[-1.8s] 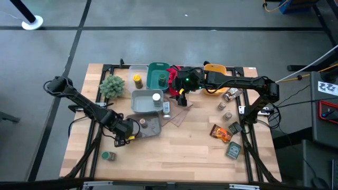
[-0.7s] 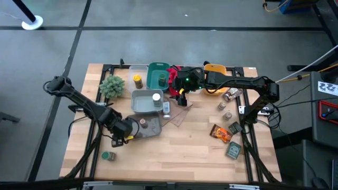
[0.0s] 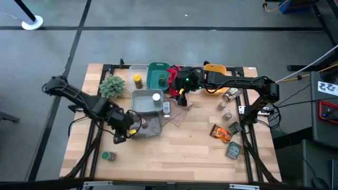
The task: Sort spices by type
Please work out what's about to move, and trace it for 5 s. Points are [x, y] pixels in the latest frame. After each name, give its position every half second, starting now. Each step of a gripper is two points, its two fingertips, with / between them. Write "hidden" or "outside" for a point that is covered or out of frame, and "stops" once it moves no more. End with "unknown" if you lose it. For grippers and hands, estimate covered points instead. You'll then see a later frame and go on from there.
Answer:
robot's left gripper: [126, 130]/[126, 134] [135, 124]/[135, 128] [135, 125]/[135, 129] [135, 125]/[134, 130] [135, 124]/[135, 129] [135, 124]/[135, 129] [137, 124]/[137, 129] [138, 124]/[139, 131] [129, 131]/[131, 137] [121, 139]/[123, 145] [115, 142]/[117, 149]

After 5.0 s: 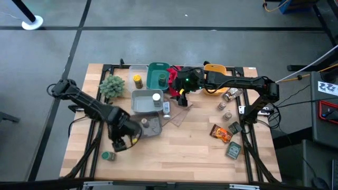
robot's left gripper: [115, 142]/[117, 149] [107, 149]/[106, 157] [107, 149]/[106, 158] [106, 151]/[106, 159] stops

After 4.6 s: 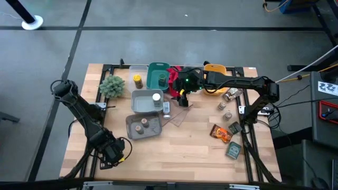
robot's left gripper: [109, 151]/[109, 159] [109, 152]/[109, 160] [109, 152]/[109, 160] [108, 152]/[109, 161] [107, 152]/[107, 164] [109, 152]/[109, 164] [109, 152]/[109, 164] [109, 153]/[108, 161] [115, 147]/[115, 154] [117, 139]/[118, 145] [128, 118]/[130, 123]

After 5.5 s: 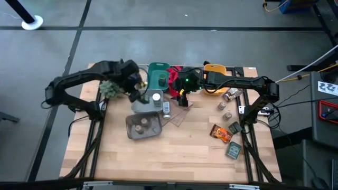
spice jar with green lid: [145, 99] [150, 80] [151, 77] [152, 77] [153, 76] [153, 76] [153, 76] [153, 76] hidden hidden hidden
robot's left gripper: [138, 93]/[140, 98] [144, 75]/[147, 79] [145, 71]/[148, 75] [149, 73]/[151, 77] [152, 73]/[154, 78] [152, 70]/[155, 77] [150, 67]/[153, 74] [150, 66]/[154, 73] [154, 74]/[157, 82] [157, 81]/[159, 90] [158, 87]/[160, 96]
robot's right gripper: [171, 98]/[171, 88] [171, 98]/[171, 88] [171, 98]/[171, 88] [171, 98]/[171, 88] [171, 98]/[171, 88] [171, 98]/[171, 88] [175, 103]/[172, 93] [178, 118]/[169, 112] [174, 123]/[165, 119] [171, 117]/[163, 115] [170, 117]/[164, 116]

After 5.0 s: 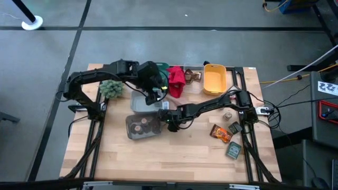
spice jar with white lid: [165, 109] [165, 109] [165, 108] [166, 108] [168, 108] [172, 107] hidden hidden hidden [146, 101] [146, 104]
robot's left gripper: [158, 87]/[160, 96] [158, 90]/[160, 99] [158, 90]/[160, 99] [147, 78]/[149, 88] [140, 76]/[142, 86] [128, 71]/[131, 82] [121, 71]/[123, 82] [130, 81]/[132, 90] [133, 85]/[136, 94] [131, 87]/[134, 96] [130, 86]/[133, 95]
robot's right gripper: [170, 117]/[164, 116] [169, 115]/[162, 114] [169, 115]/[163, 113] [169, 115]/[163, 113] [170, 115]/[164, 112] [174, 115]/[169, 111] [172, 111]/[169, 105] [157, 108]/[156, 100] [146, 101]/[147, 93] [143, 102]/[144, 95] [144, 106]/[144, 98]

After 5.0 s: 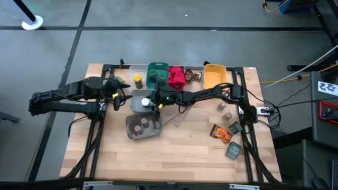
small spice jar with copper lid: [222, 106] [222, 106] [222, 106] [222, 106] [222, 106] [222, 106] hidden hidden hidden hidden [176, 105]
robot's left gripper: [130, 86]/[133, 95] [130, 86]/[133, 95] [130, 86]/[133, 95] [130, 86]/[133, 95] [139, 86]/[141, 95] stops
robot's right gripper: [144, 106]/[144, 98] [144, 106]/[145, 99] [144, 107]/[145, 97] [154, 102]/[155, 92] [189, 101]/[194, 92] [212, 108]/[218, 101] [221, 112]/[228, 104] [219, 109]/[226, 103] [219, 109]/[223, 105] [200, 107]/[203, 104] [173, 109]/[175, 104]

